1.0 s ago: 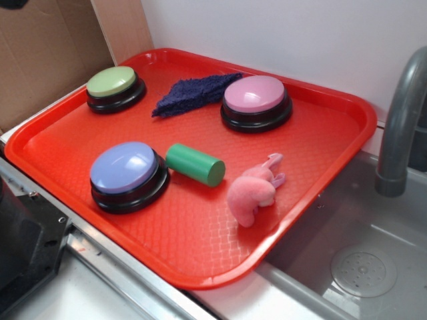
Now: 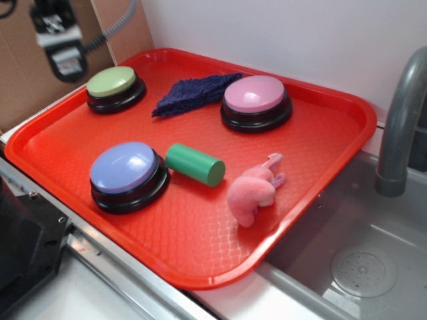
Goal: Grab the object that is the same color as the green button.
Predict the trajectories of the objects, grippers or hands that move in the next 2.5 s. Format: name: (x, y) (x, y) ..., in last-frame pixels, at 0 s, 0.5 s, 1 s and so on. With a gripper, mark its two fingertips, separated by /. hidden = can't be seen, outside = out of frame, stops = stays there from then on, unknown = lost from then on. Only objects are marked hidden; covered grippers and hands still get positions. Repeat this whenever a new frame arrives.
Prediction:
green cylinder block: (195, 165) (195, 165) (195, 165) (197, 160) (187, 149) (139, 83)
robot's right gripper: (80, 46)/(90, 78) (177, 97)/(157, 137) (222, 146)/(188, 182) (226, 159)/(198, 188) (211, 150)/(189, 175) (141, 77)/(136, 95)

